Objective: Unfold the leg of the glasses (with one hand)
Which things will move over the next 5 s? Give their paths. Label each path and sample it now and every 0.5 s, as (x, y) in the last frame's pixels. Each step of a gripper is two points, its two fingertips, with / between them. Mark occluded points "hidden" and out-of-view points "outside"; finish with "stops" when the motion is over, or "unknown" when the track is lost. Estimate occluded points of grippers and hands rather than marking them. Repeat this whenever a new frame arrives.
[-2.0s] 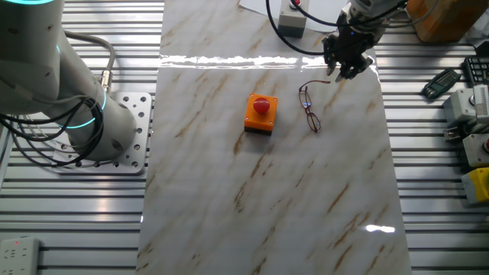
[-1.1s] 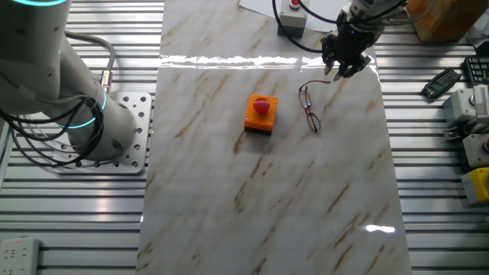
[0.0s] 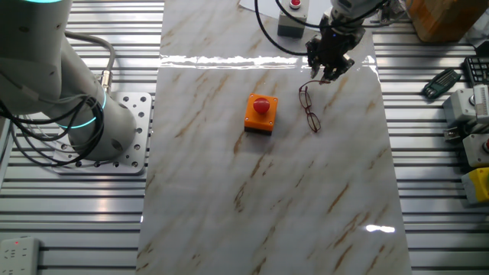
gripper: (314, 79)/(320, 83) (312, 81)/(318, 85) (310, 82)/(316, 86) (308, 82)/(313, 86) (306, 83)/(311, 87) (305, 84)/(311, 88) stops

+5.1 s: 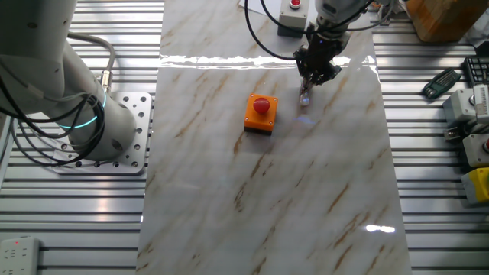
red-framed glasses: (306, 103) (306, 102) (306, 102) (308, 102) (312, 99) (319, 95) (320, 89) (318, 84) (317, 83) (316, 81) (315, 79)
gripper: (306, 87)/(309, 89) (307, 87)/(309, 88) (312, 83)/(313, 84) (314, 82)/(315, 83) (322, 75)/(323, 76) (330, 67)/(331, 68) (332, 60)/(333, 61) (330, 56)/(331, 57) (329, 55)/(330, 56) stops

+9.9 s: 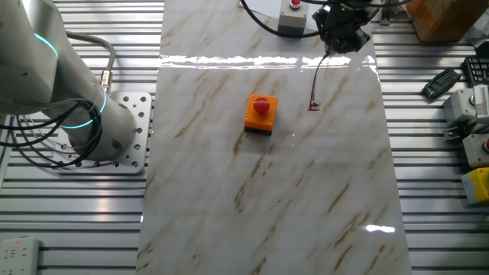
red-framed glasses: (316, 82) (316, 83) (316, 84) (318, 85) (316, 86) (316, 89) (315, 93) (316, 94) (329, 125) (338, 122) (340, 121)
gripper: (329, 52)/(330, 53) (328, 52)/(330, 53) (329, 52)/(330, 53) (329, 52)/(330, 53) (329, 53)/(330, 54) (328, 55)/(329, 56) (326, 59)/(327, 60) (326, 60)/(327, 61) (324, 60)/(329, 63) (320, 56)/(333, 65) (322, 63)/(335, 73)

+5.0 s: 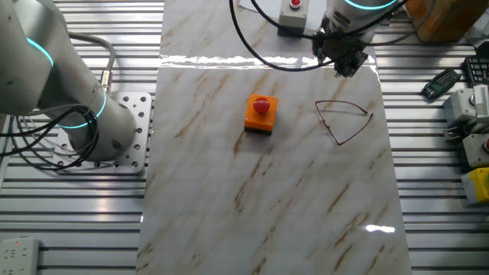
gripper: (323, 65)/(336, 74) (326, 79)/(337, 90) (327, 83)/(335, 96) (329, 94)/(333, 100) (332, 97)/(336, 104) (331, 101)/(334, 108) stops

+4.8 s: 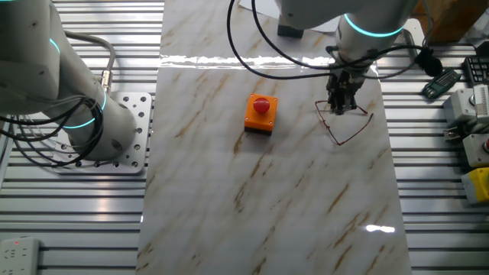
gripper: (332, 104)/(333, 111) (333, 105)/(335, 111) (336, 110)/(338, 117) (345, 109)/(347, 116) (346, 112)/(348, 118) (347, 111)/(348, 118) (347, 112)/(349, 119) (350, 114)/(352, 121) stops

